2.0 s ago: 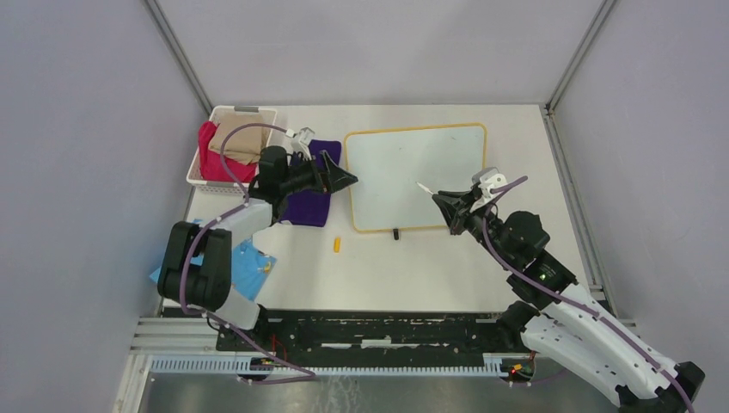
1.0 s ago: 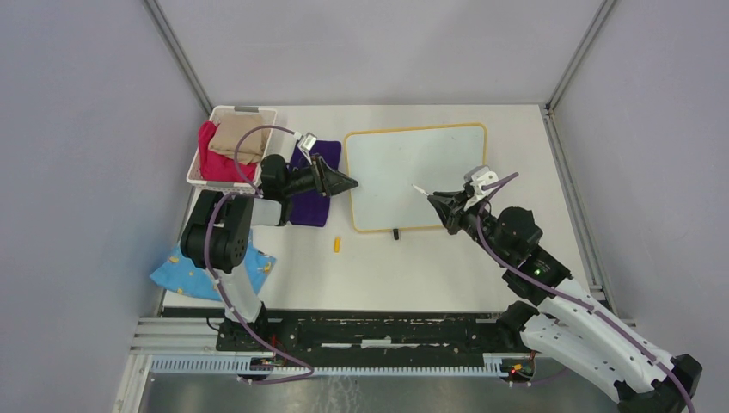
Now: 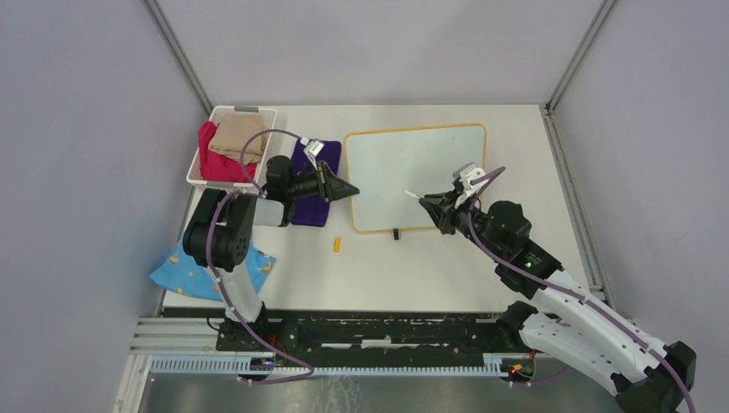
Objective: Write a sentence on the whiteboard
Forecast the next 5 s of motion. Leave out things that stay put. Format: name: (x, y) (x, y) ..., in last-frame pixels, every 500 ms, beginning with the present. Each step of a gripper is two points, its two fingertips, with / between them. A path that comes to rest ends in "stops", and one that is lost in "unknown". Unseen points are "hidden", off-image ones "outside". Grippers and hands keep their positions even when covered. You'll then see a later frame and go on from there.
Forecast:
white marker pen: (419, 199) (409, 191) (402, 184) (395, 178) (389, 173) (384, 171) (380, 168) (378, 163) (377, 158) (381, 162) (385, 166)
robot's right gripper: (421, 198)/(423, 197) (410, 190)/(413, 188) (399, 183)/(401, 181) (394, 176)/(397, 175) (385, 170)/(388, 169) (382, 171)/(384, 169) (380, 168)/(383, 167) (375, 161)/(378, 159) (378, 159)/(380, 158) (380, 164)/(383, 163) (386, 168)/(388, 167)

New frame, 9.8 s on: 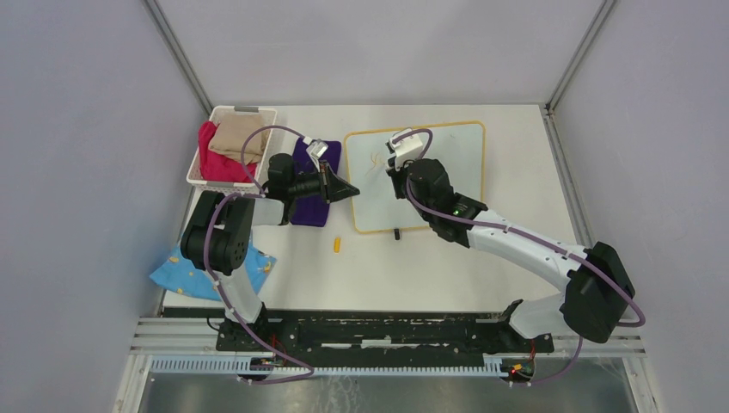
white marker pen: (392, 167) (393, 163) (390, 163) (390, 163) (398, 162) (398, 164) (399, 168) (403, 168) (405, 163) stops
robot's right gripper: (394, 168)/(397, 166) (395, 163)/(398, 162) (392, 163)/(394, 162) (390, 164)/(393, 163) (399, 159)/(402, 158) (398, 162)/(401, 161) (400, 168)/(402, 167) (405, 169)/(408, 168) (407, 162)/(410, 161) stops

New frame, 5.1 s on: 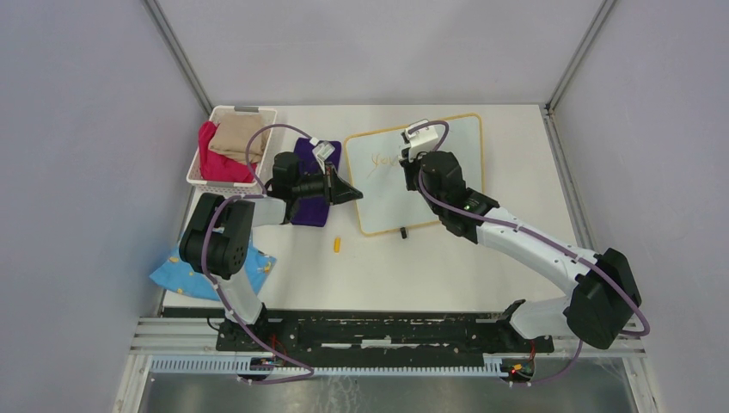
white marker pen: (406, 160) (412, 162) (422, 166) (424, 166) (422, 162) (426, 153) (423, 150) (420, 154) (424, 162) (431, 162) (434, 157)
robot's right gripper: (407, 159)/(409, 158) (408, 159)/(411, 158) (424, 164)/(426, 163) (422, 163)/(425, 162) (421, 158)/(424, 157) (428, 150)/(431, 149) (426, 146)/(429, 146) (419, 152)/(422, 151) (424, 166)/(427, 165) (438, 163)/(440, 162) (435, 155)/(438, 155)

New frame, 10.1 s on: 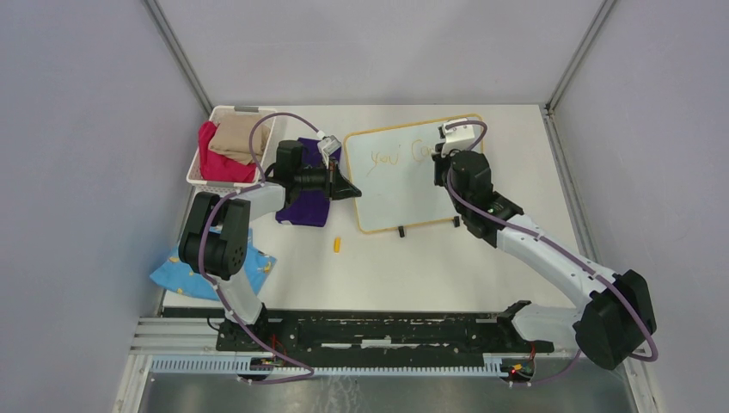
white marker pen: (437, 155) (442, 157) (446, 159) (439, 167) (411, 194) (396, 211) (389, 204) (386, 200) (387, 201) (390, 206) (392, 211)
robot's right gripper: (439, 155)/(442, 154) (443, 149)/(446, 149) (449, 157)/(452, 156) (451, 160)/(454, 160) (411, 187)/(413, 185) (397, 209)/(399, 207) (390, 199)/(393, 197) (391, 198)/(394, 197) (392, 199)/(394, 198) (396, 208)/(399, 207) (397, 214)/(399, 212)

